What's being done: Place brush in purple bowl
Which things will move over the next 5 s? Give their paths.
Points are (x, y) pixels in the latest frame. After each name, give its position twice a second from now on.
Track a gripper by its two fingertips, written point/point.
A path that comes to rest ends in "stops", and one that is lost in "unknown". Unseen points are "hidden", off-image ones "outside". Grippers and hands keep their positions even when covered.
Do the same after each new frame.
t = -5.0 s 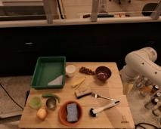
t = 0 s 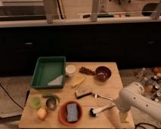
white dish brush with black bristles: (103, 109) (103, 109) (103, 109) (103, 109) (104, 110) (105, 112) (107, 110) (107, 105) (106, 99) (104, 93) (102, 87)
robot's right gripper: (122, 122)/(113, 103) (121, 122)/(112, 104) (119, 122)/(108, 105) (118, 122)/(107, 104) (114, 117)/(108, 107) (112, 112)/(111, 110) (115, 109)/(114, 108) (116, 105)/(115, 104) (114, 99)/(113, 98) (112, 92)/(111, 91) (110, 86)/(109, 85)

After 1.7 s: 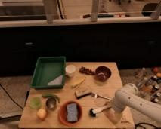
white dish brush with black bristles: (103, 109) (105, 111) (106, 111) (108, 108) (107, 103) (105, 97) (103, 91) (102, 85) (101, 82) (100, 79) (100, 76)
robot's right gripper: (117, 121)/(107, 105) (112, 114)/(109, 108) (113, 111)/(112, 110) (115, 108)/(114, 106) (115, 103)/(115, 102) (113, 97)/(113, 96) (111, 90)/(110, 89) (110, 84)/(109, 83) (108, 79)/(108, 78) (107, 76)/(107, 75) (106, 73)/(105, 72)

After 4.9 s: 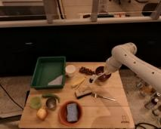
white dish brush with black bristles: (100, 76) (101, 75) (101, 74) (102, 72) (103, 71) (103, 70) (104, 69) (104, 68) (103, 68) (105, 70) (107, 72)
robot's right gripper: (106, 74)/(106, 73) (105, 72)/(104, 71) (104, 71)/(103, 70) (102, 71)/(102, 70) (102, 71)/(101, 70) (104, 70)/(103, 69) (109, 67)/(108, 66) (109, 66)/(109, 65) (108, 66)/(107, 65) (109, 71)/(104, 63) (111, 74)/(104, 60)

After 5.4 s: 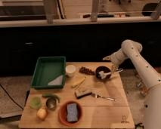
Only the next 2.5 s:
white dish brush with black bristles: (109, 74) (109, 75) (109, 77) stops

